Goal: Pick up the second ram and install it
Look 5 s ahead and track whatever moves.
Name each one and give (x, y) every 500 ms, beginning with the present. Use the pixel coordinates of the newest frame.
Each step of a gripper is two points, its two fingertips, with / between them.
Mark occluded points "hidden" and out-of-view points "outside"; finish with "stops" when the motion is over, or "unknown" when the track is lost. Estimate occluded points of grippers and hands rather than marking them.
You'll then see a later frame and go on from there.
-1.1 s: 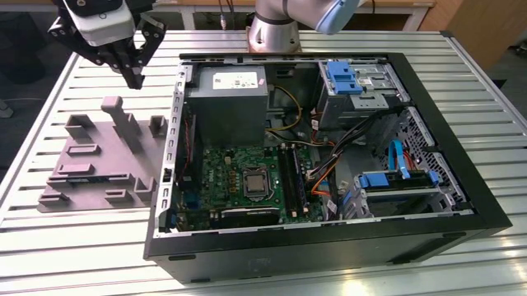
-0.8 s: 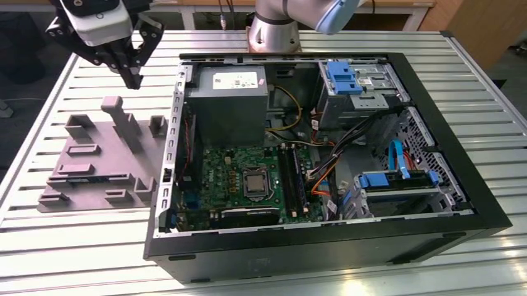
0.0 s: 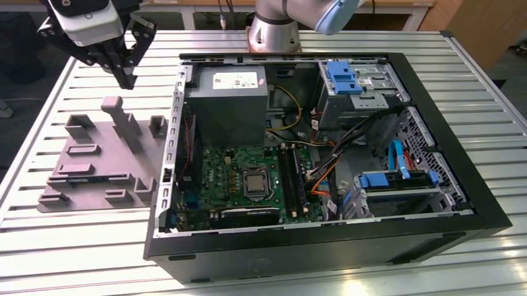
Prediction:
gripper: (133, 92)/(133, 92) (133, 92)/(132, 92) (132, 92)/(132, 92) (125, 92)/(125, 92) (121, 93)/(121, 93) (112, 93)/(112, 93) (103, 93)/(102, 93) (96, 94)/(96, 94) stops

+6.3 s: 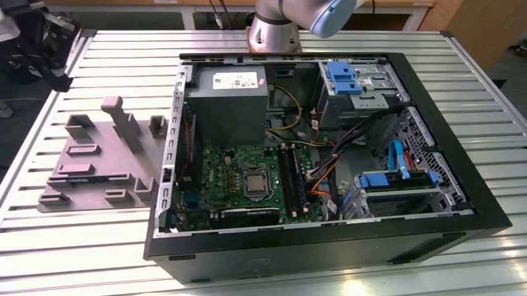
gripper: (70, 94)/(69, 94) (57, 94)/(57, 94) (51, 97)/(51, 97) stops

